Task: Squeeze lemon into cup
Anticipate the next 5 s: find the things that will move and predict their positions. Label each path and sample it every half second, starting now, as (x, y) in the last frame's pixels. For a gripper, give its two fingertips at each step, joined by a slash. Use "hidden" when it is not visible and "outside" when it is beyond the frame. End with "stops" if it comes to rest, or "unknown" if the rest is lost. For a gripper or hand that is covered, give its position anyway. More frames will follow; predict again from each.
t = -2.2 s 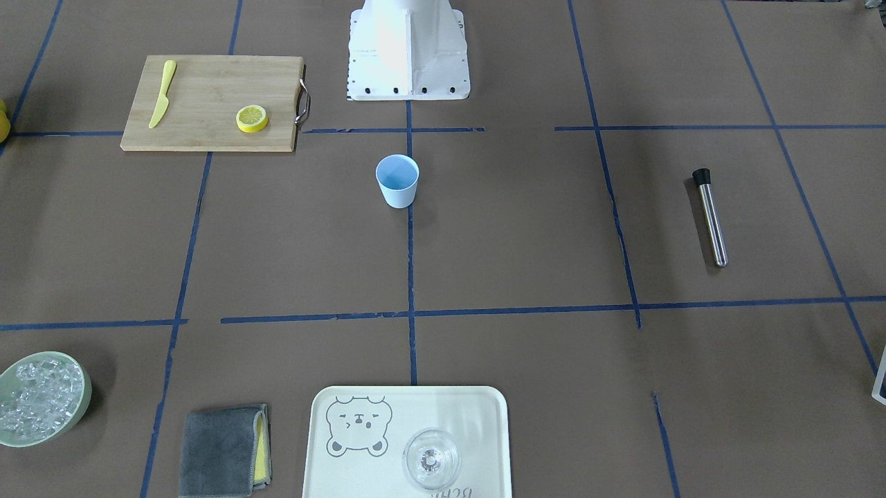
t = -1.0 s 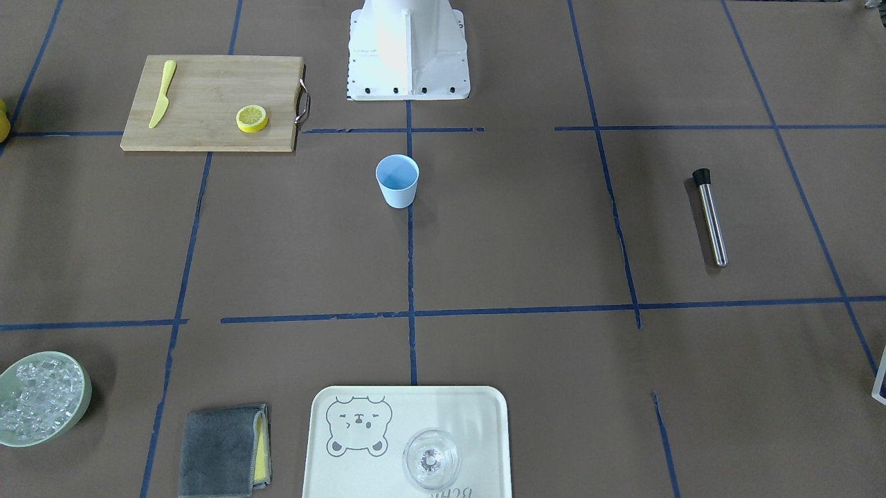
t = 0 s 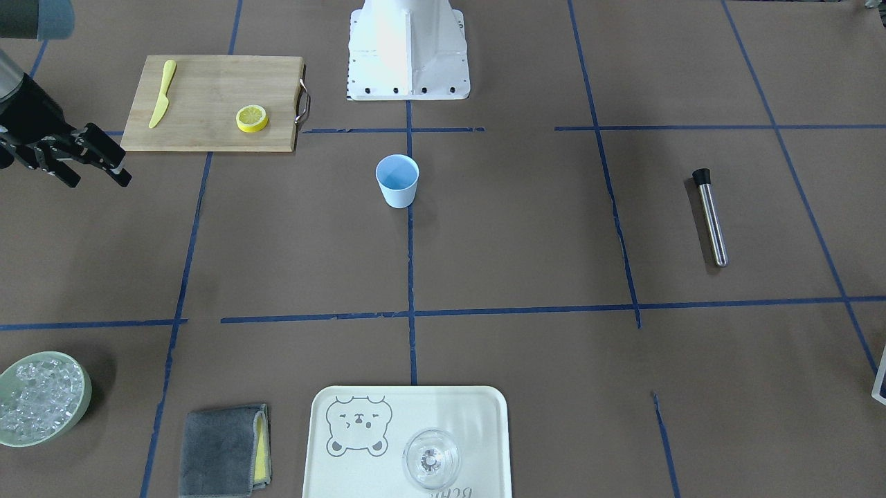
robot's right gripper: (127, 182)/(80, 182) (177, 156)/(129, 156) (236, 130)/(190, 130) (270, 116)/(226, 116) (276, 118)/(233, 118) (275, 119)/(232, 118) (275, 119)/(232, 118) (271, 121)/(237, 121) stops

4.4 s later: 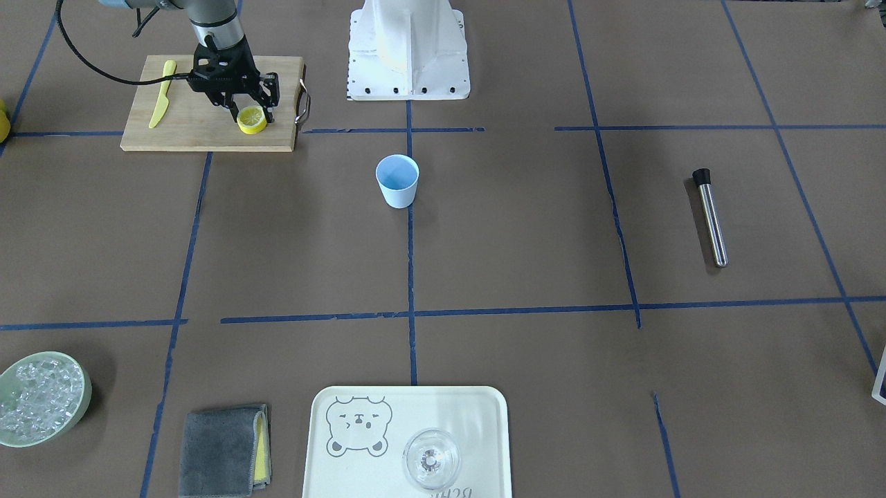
yellow lemon piece: (252, 118) (253, 115) (253, 113) (256, 113) (258, 113) (287, 121) (360, 142) (393, 158) (395, 167) (397, 176) (399, 184)
robot's right gripper: (269, 121)/(240, 121) (268, 120)/(242, 120) (266, 112)/(245, 112) (264, 102)/(243, 102) (264, 105)/(242, 105) (297, 116)/(274, 115) (380, 144)/(356, 142) (409, 157)/(385, 153) (411, 158)/(386, 155) (420, 157)/(374, 151) (405, 167)/(356, 159)

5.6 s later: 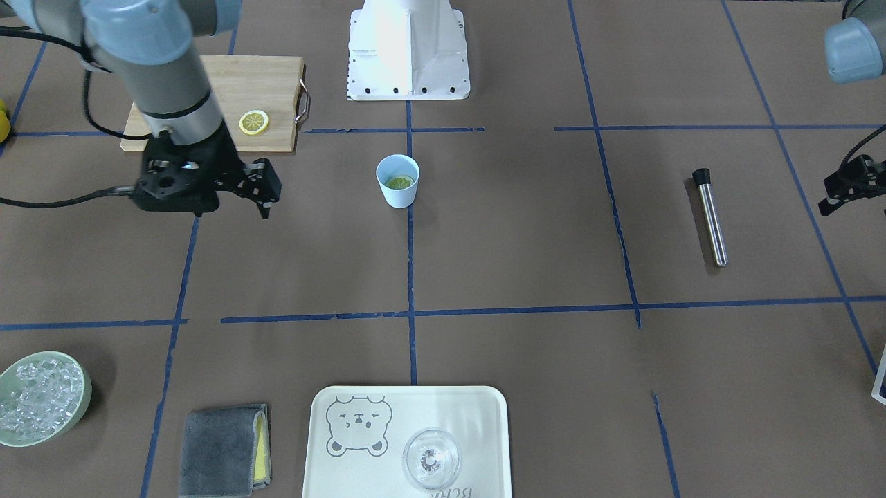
robot's left gripper: outside/(826, 211) (852, 190)/(790, 184) (777, 217)/(730, 210) (757, 229)/(713, 226) (737, 228)/(694, 225) (741, 229)/(698, 226) (744, 234)/(701, 230) (739, 234)/(702, 232) (721, 234)/(709, 233) (723, 234)/(706, 233) (730, 234)/(696, 232)
robot's right gripper: (266, 214)/(206, 212) (84, 227)/(13, 232) outside outside stops

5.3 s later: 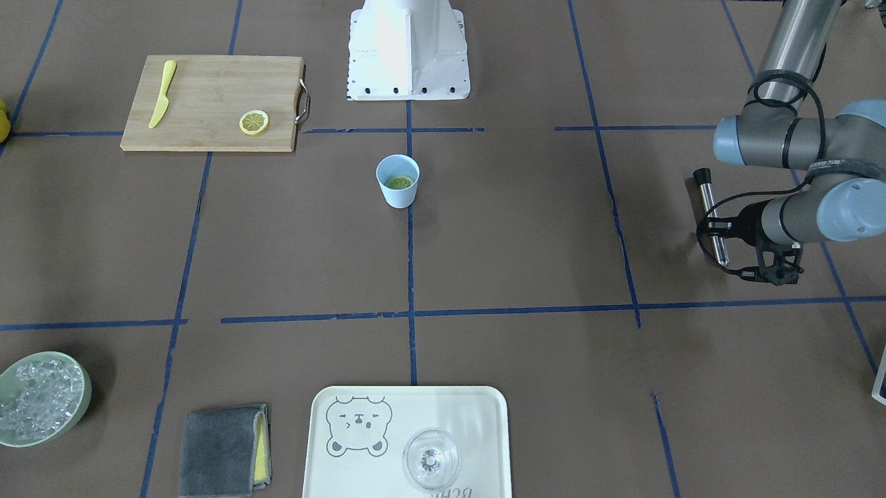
steel muddler with black tip: (712, 217) (695, 215) (679, 213) (663, 210) (555, 171) (446, 131) (408, 135) (406, 143) (404, 151) (402, 147) (399, 140)
robot's left gripper: (725, 234)/(697, 231) (716, 231)/(703, 230) (730, 222)/(713, 218) (674, 221)/(653, 214) (539, 178)/(518, 168) (438, 130)/(421, 117) (416, 141)/(399, 131) (408, 141)/(393, 132) (408, 153)/(394, 145) (411, 168)/(396, 160) (407, 167)/(393, 159)

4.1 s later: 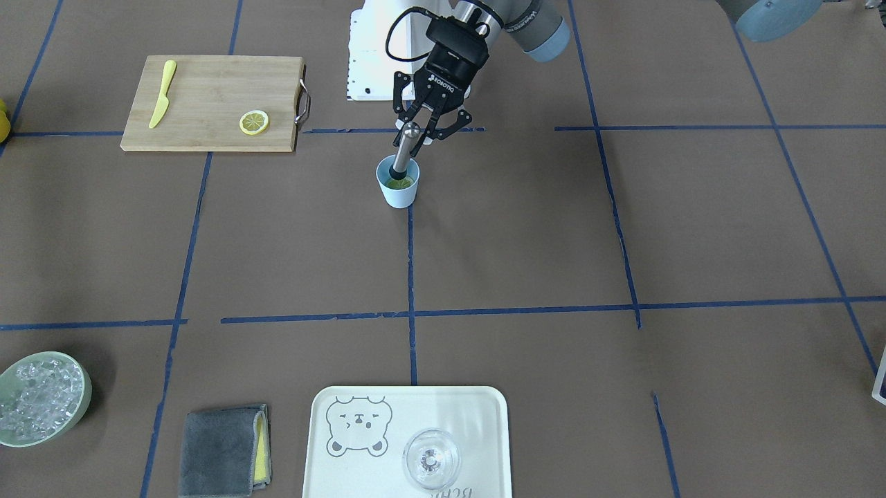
steel muddler with black tip: (404, 152) (401, 145) (398, 138) (424, 139) (530, 162) (636, 185) (721, 203) (740, 206) (746, 211) (729, 216) (724, 220)
robot's left gripper: (409, 157)/(395, 149) (410, 170)/(396, 162) (405, 162)/(390, 153) (409, 139)/(393, 127) (514, 187)/(498, 175) (657, 206)/(641, 195) (740, 218)/(722, 211) (759, 215)/(742, 213) (764, 226)/(747, 227) (737, 234)/(723, 235) (735, 237)/(720, 238)

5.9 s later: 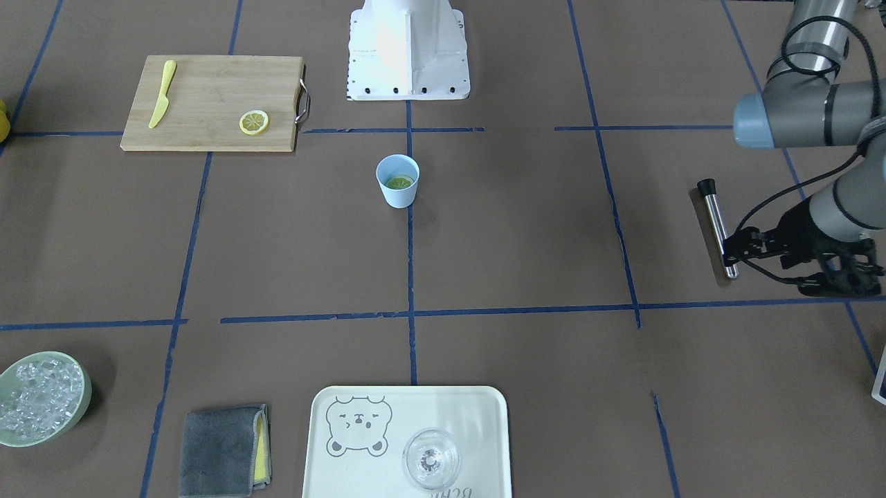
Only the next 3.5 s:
robot's left gripper: (782, 264)/(729, 261) outside/(866, 250) outside outside stops

